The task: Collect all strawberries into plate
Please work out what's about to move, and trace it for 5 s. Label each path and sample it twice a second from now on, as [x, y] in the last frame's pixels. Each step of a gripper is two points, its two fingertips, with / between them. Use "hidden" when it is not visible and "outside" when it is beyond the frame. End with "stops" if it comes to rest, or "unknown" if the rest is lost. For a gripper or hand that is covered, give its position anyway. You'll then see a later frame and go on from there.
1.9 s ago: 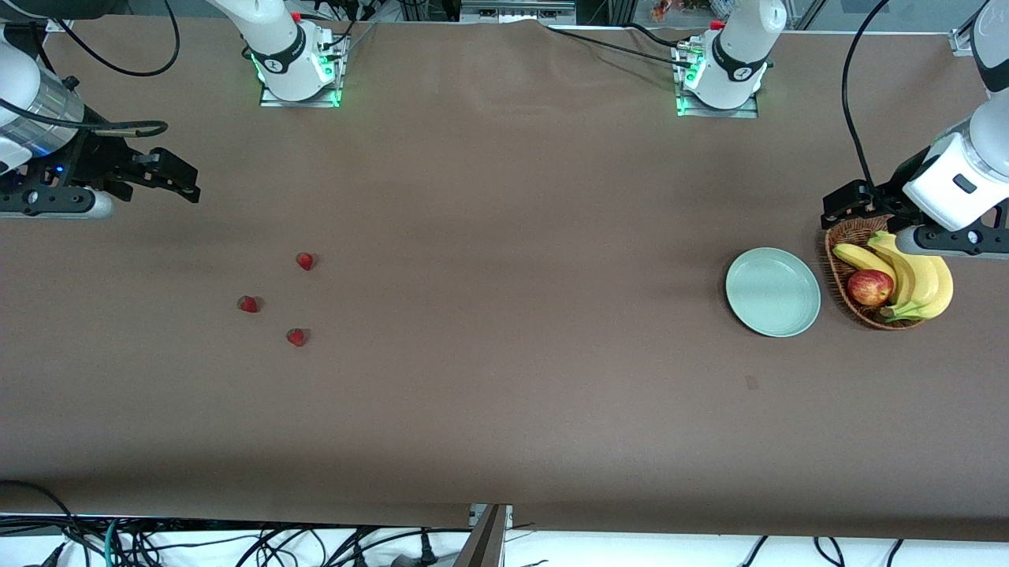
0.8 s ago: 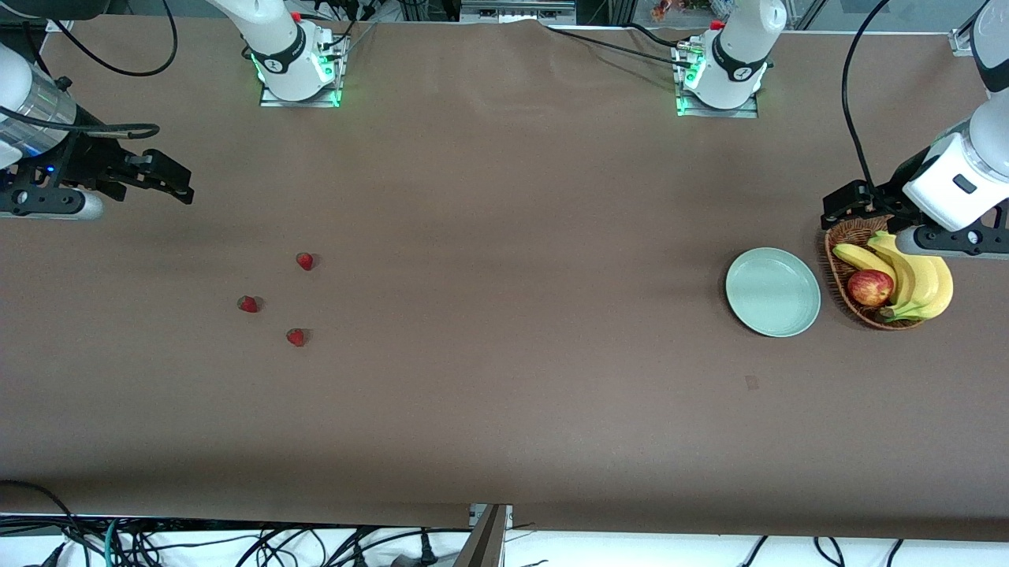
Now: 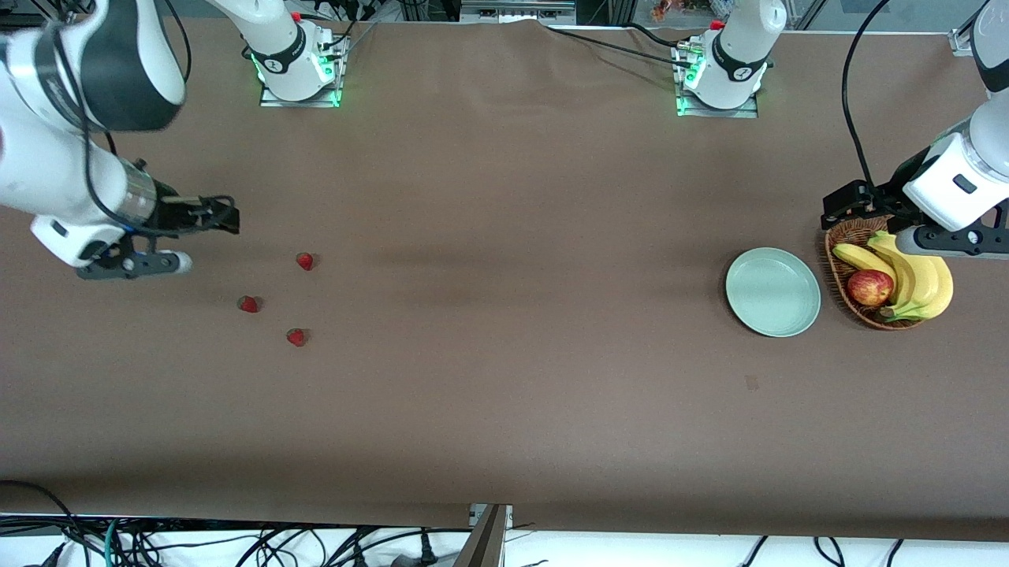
red strawberry: [296, 337] [296, 337] [296, 337] [296, 337] [301, 337] [338, 341] [427, 324] [516, 296] [561, 277] [583, 271] [584, 273]
robot's left gripper: [825, 223]/[886, 227] [825, 223]/[886, 227] [825, 223]/[886, 227] [825, 223]/[886, 227] [825, 223]/[886, 227] [824, 223]/[885, 227] [824, 223]/[885, 227] [823, 226]/[884, 229] [818, 238]/[877, 240] [799, 243]/[854, 246] [771, 245]/[823, 248]
robot's right gripper: [181, 235]/[235, 231] [238, 290]/[283, 285] [261, 323]/[300, 319] [273, 337]/[306, 333] [288, 337]/[304, 335] [325, 339]/[339, 339] [417, 322]/[431, 324] [517, 291]/[530, 295] [567, 265]/[580, 269] [557, 271]/[585, 281] [488, 282]/[521, 291]

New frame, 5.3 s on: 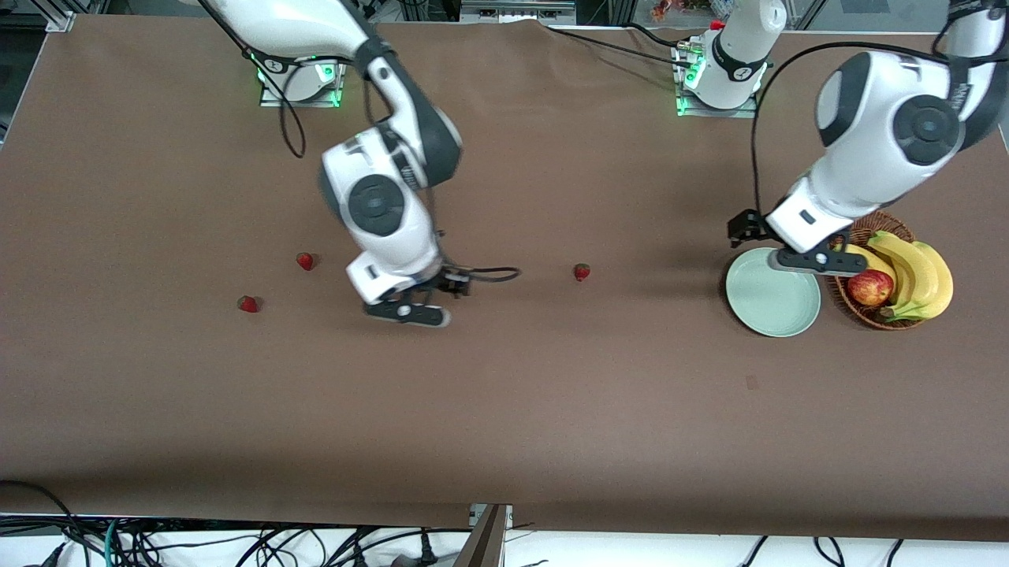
red strawberry: [306, 261] [306, 261] [306, 261] [306, 261] [307, 262] [308, 264] [314, 269] [380, 275] [470, 280] [552, 274] [575, 275]
robot's left gripper: [731, 243]/[782, 248] [620, 242]/[667, 244] [583, 260]/[625, 255] [561, 261]/[600, 255] [564, 277]/[602, 270] [572, 279]/[590, 276] [589, 283]/[602, 279] [687, 293]/[702, 291] [805, 292]/[820, 294] [796, 289]/[810, 291] [797, 289]/[833, 295]
robot's right gripper: [416, 289]/[452, 294] [293, 284]/[328, 283] [283, 268]/[313, 267] [289, 252]/[317, 252] [290, 259]/[316, 258] [299, 260]/[313, 260] [305, 267]/[319, 267] [362, 272]/[375, 274] [458, 278]/[471, 283] [557, 270]/[569, 276] [553, 273]/[576, 287]

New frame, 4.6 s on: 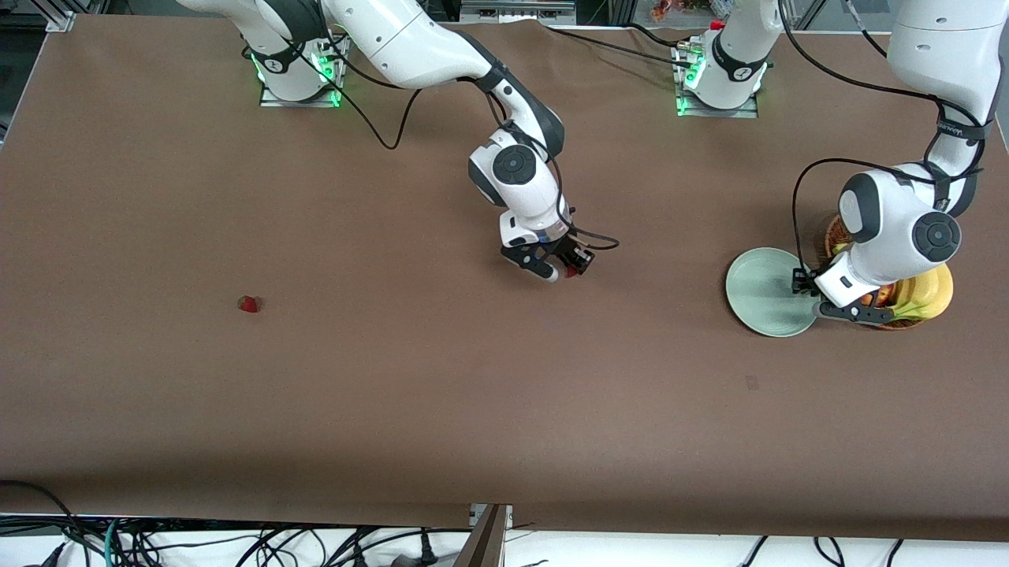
red strawberry: [248, 304] hidden hidden [248, 304] [250, 305] [251, 306] [260, 310] [292, 322] [378, 321] [468, 300] [556, 276]
robot's left gripper: [796, 290]/[812, 292] [803, 287]/[847, 294] [741, 281]/[787, 284] [632, 263]/[677, 257] [574, 273]/[614, 261] [564, 290]/[601, 277] [571, 290]/[591, 283] [582, 302]/[599, 294] [666, 306]/[685, 302] [790, 294]/[810, 294] [771, 282]/[790, 283]
robot's right gripper: [568, 265]/[580, 271] [530, 278]/[556, 293] [398, 289]/[431, 296] [254, 295]/[288, 290] [223, 288]/[255, 280] [237, 301]/[265, 293] [249, 306]/[263, 302] [276, 318]/[290, 315] [372, 314]/[387, 315] [473, 302]/[488, 306] [554, 265]/[570, 272]

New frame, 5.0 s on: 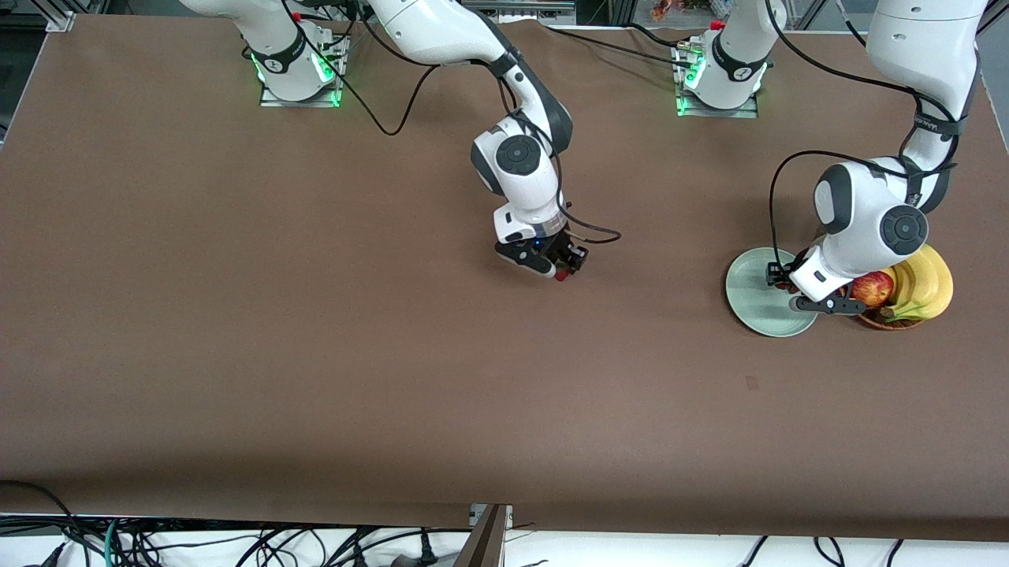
red strawberry: [561, 274] [566, 260] [571, 247] [573, 244] hidden hidden hidden hidden hidden hidden hidden
robot's left gripper: [771, 282]/[789, 283] [771, 282]/[815, 286] [723, 272]/[768, 274] [611, 247]/[654, 243] [562, 250]/[602, 244] [556, 249]/[594, 242] [564, 247]/[579, 245] [586, 276]/[601, 271] [658, 298]/[675, 293] [758, 303]/[775, 302] [744, 291]/[759, 291]
robot's right gripper: [555, 263]/[572, 271] [512, 275]/[541, 290] [401, 278]/[445, 297] [303, 258]/[353, 274] [160, 211]/[216, 218] [142, 175]/[199, 179] [151, 180]/[209, 183] [143, 184]/[201, 187] [138, 188]/[197, 192] [138, 190]/[196, 194] [123, 194]/[181, 200]

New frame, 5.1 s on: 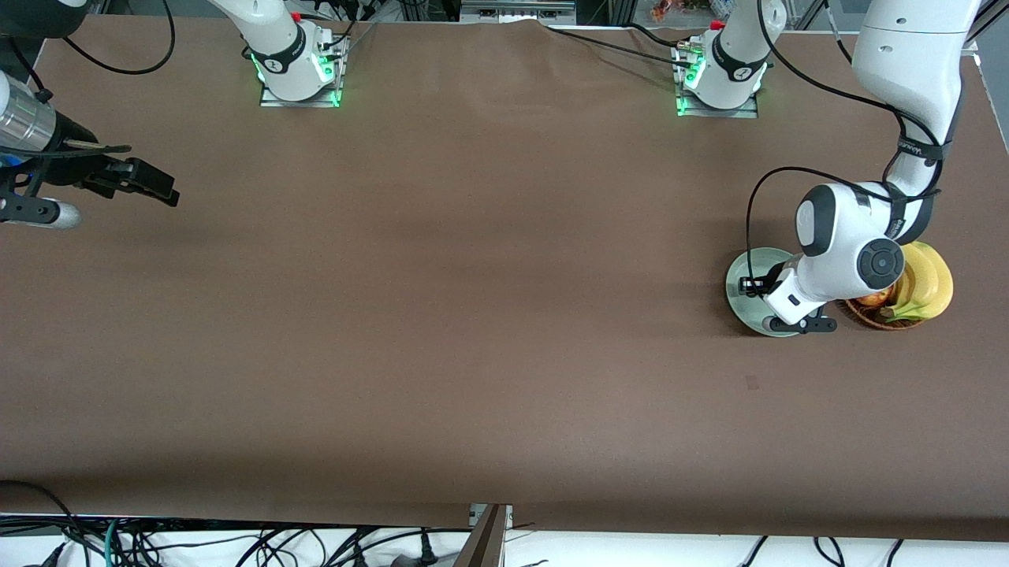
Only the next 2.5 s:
robot's left gripper: [742, 290]/[758, 290] [757, 291]/[801, 294] [794, 246]/[845, 252] [786, 200]/[842, 207] [818, 193]/[877, 200] [840, 188]/[901, 193]

